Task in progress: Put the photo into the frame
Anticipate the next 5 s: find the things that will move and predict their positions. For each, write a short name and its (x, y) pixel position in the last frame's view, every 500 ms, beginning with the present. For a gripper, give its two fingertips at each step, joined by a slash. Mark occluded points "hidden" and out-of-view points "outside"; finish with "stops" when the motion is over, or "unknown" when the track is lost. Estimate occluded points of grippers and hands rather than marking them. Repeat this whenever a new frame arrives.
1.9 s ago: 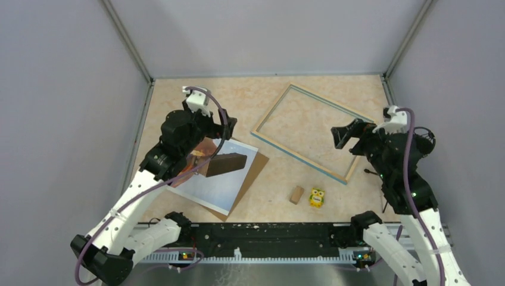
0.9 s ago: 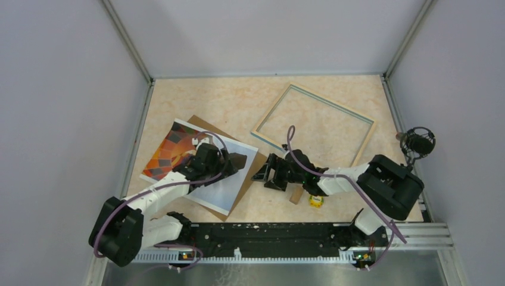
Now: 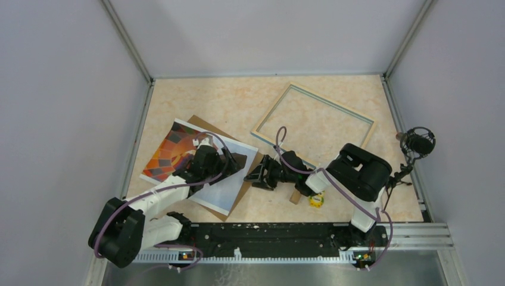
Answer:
clear transparent pane: (200, 164) (200, 164) (204, 162) (227, 151) (268, 136) (278, 137) (278, 140) (276, 138) (278, 135) (291, 126) (292, 130)
robot's left gripper: (224, 176)/(241, 167) (226, 177)/(242, 168) (225, 175)/(242, 169) (221, 138)/(241, 139) (224, 124)/(244, 130) (241, 143)/(258, 146) (238, 168)/(255, 164) (242, 165)/(258, 162) (242, 153)/(259, 151) (246, 108)/(262, 110) (230, 145)/(249, 143)
robot's right gripper: (244, 178)/(251, 183) (244, 176)/(248, 180) (245, 174)/(245, 174) (269, 154)/(269, 154) (311, 131)/(311, 131) (311, 134)/(312, 135) (304, 140)/(307, 144) (296, 136)/(298, 138) (295, 134)/(298, 136) (313, 121)/(315, 123) (313, 122)/(319, 128)

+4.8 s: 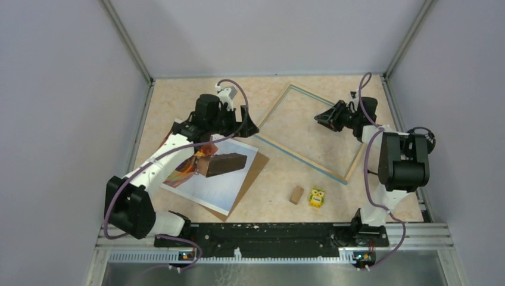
clear transparent pane: (294, 126) (289, 136) (284, 137) (284, 135) (285, 134) (290, 128) (299, 126) (307, 124) (311, 125) (313, 127) (313, 129)
robot's left gripper: (240, 128)/(257, 129) (229, 162)/(247, 157) (232, 162)/(249, 156) (234, 162)/(251, 157) (233, 160)/(250, 156) (226, 111)/(245, 111) (223, 116)/(244, 119) (225, 121)/(246, 124) stops
robot's right gripper: (315, 117)/(318, 121) (308, 136)/(316, 143) (296, 138)/(301, 144) (295, 133)/(297, 137) (293, 137)/(293, 137) (297, 123)/(298, 123) (314, 110)/(314, 110) (324, 106)/(324, 106) (333, 106)/(333, 106) (338, 117)/(339, 117) (342, 123)/(342, 123)

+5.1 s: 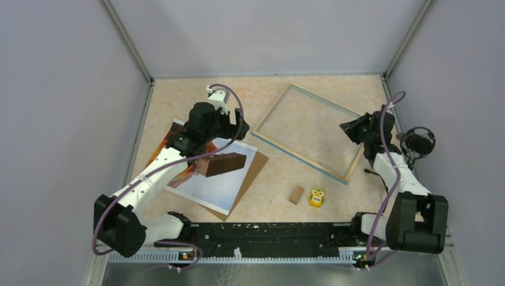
robot's right gripper: (342, 125)/(342, 125) (344, 129)/(344, 129) (345, 126)/(345, 127) (347, 127)/(347, 127) (346, 130)/(346, 130) (347, 132)/(347, 132) stops

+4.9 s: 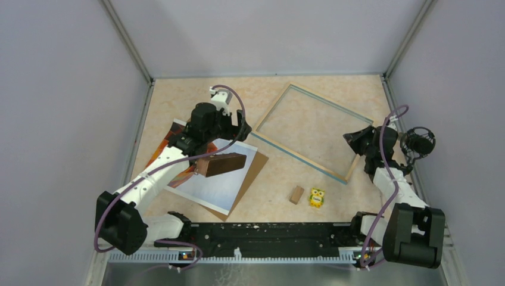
robot's right gripper: (346, 135)/(346, 135) (344, 132)/(344, 132) (342, 135)/(346, 138) (340, 138)/(352, 148) (344, 148)/(362, 158) (336, 150)/(350, 157) (333, 161)/(347, 169) (330, 163)/(343, 172) (332, 161)/(346, 169) (326, 142)/(343, 148) (280, 156)/(295, 159)

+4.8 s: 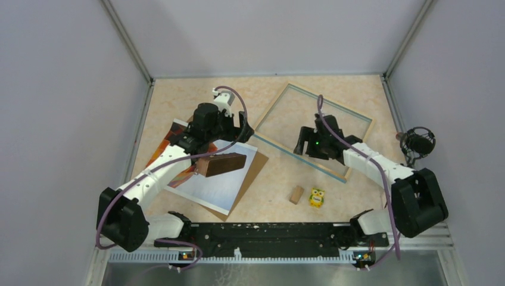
hot-air balloon photo: (200, 164) (200, 164) (197, 164) (197, 164) (196, 164) (195, 164) (198, 163) (222, 149) (274, 109) (294, 95) (299, 146)
robot's left gripper: (234, 127)/(253, 131) (225, 139)/(245, 137) (221, 168)/(239, 162) (221, 174)/(239, 168) (222, 174)/(239, 168) (222, 173)/(239, 168) (223, 170)/(240, 165) (219, 138)/(238, 136) (217, 137)/(236, 136) (219, 137)/(239, 138) (221, 137)/(241, 137)
robot's right gripper: (295, 151)/(311, 154) (262, 158)/(272, 161) (253, 148)/(262, 151) (249, 146)/(257, 149) (245, 143)/(250, 145) (242, 144)/(245, 146) (241, 144)/(241, 144) (250, 126)/(250, 126) (305, 75)/(305, 75) (306, 105)/(306, 105) (298, 162)/(300, 153)

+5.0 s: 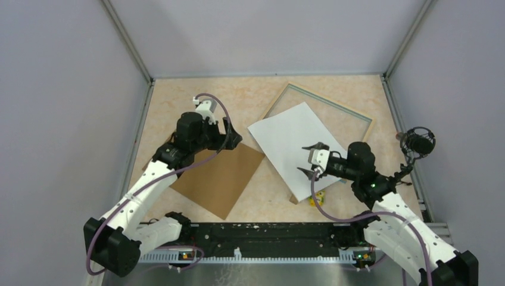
hot-air balloon photo: (300, 150) (300, 150) (300, 150) (301, 149) (298, 142) (305, 136) (306, 132) (307, 129) (307, 126) stops
robot's left gripper: (222, 137)/(241, 137) (223, 133)/(243, 134) (229, 122)/(248, 124) (235, 113)/(254, 116) (241, 113)/(259, 117) (238, 114)/(258, 119) (234, 118)/(255, 123) stops
robot's right gripper: (297, 166)/(302, 148) (300, 151)/(319, 150) (325, 173)/(337, 189) (323, 168)/(331, 184) (324, 169)/(325, 171) (338, 150)/(338, 150) (352, 141)/(352, 141) (345, 131)/(345, 131) (345, 126)/(345, 126) (345, 124)/(345, 124) (349, 121)/(350, 121)

